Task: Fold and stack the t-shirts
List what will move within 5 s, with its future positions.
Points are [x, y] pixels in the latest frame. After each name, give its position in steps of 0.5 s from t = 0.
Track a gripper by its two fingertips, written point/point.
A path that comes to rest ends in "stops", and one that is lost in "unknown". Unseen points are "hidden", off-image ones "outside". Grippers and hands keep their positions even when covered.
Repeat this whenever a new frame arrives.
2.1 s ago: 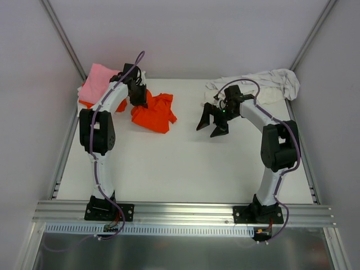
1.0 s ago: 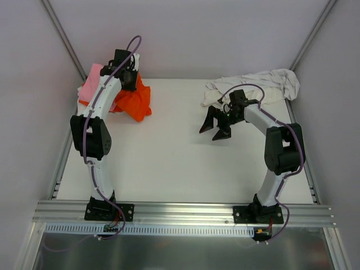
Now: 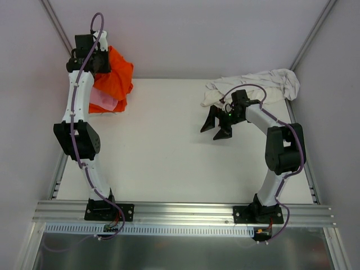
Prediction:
orange t-shirt: [112, 75] [110, 73] [109, 72] [108, 75] [111, 78] [114, 83] [112, 83] [108, 80] [103, 78] [101, 80] [103, 82]
robot's left gripper: [108, 67]/[109, 68] [101, 64]/[102, 64] [100, 64]/[101, 64] [96, 67]/[98, 67] [101, 68]/[103, 68] [109, 83]/[110, 83] [102, 78]/[103, 78] [93, 73]/[94, 73] [83, 74]/[85, 74] [76, 81]/[92, 75] [76, 82]/[93, 75]
robot's right gripper: [201, 131]/[213, 138] [202, 132]/[214, 139] [202, 132]/[214, 139] [203, 132]/[215, 140] [204, 134]/[216, 142] [204, 134]/[216, 142] [204, 135]/[217, 143] [205, 137]/[218, 144] [205, 136]/[218, 144] [207, 135]/[220, 143] [207, 137]/[221, 144]

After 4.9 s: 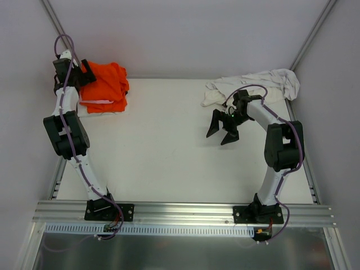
robot's left gripper: [76, 82]/[93, 76] [73, 78]/[90, 71] [78, 55]/[78, 54] [91, 74]/[105, 65] [90, 74]/[105, 66] [90, 83]/[104, 76] [90, 85]/[104, 76] [89, 78]/[103, 69] [82, 54]/[98, 47] [102, 81]/[116, 73] [102, 86]/[116, 78]
robot's right gripper: [207, 137]/[221, 144] [207, 136]/[221, 143] [202, 134]/[215, 142] [202, 139]/[214, 146] [203, 139]/[216, 147] [205, 138]/[219, 145] [205, 139]/[220, 146] [204, 138]/[218, 144] [202, 138]/[216, 145] [203, 140]/[217, 145] [205, 143]/[220, 148]

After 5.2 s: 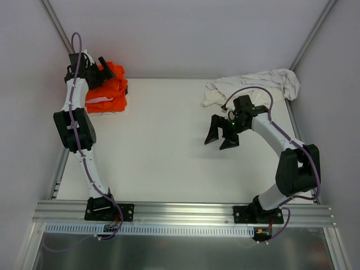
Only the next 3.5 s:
robot's left gripper: [101, 84]/[115, 76] [99, 77]/[113, 68] [90, 57]/[104, 49] [94, 78]/[107, 69] [94, 82]/[107, 73] [96, 58]/[110, 50] [128, 78]/[145, 78] [130, 91]/[148, 92]
robot's right gripper: [205, 143]/[220, 148] [203, 141]/[218, 146] [203, 140]/[217, 146] [203, 138]/[218, 144] [204, 139]/[218, 145] [204, 138]/[218, 143] [211, 116]/[228, 116] [215, 117]/[233, 117]

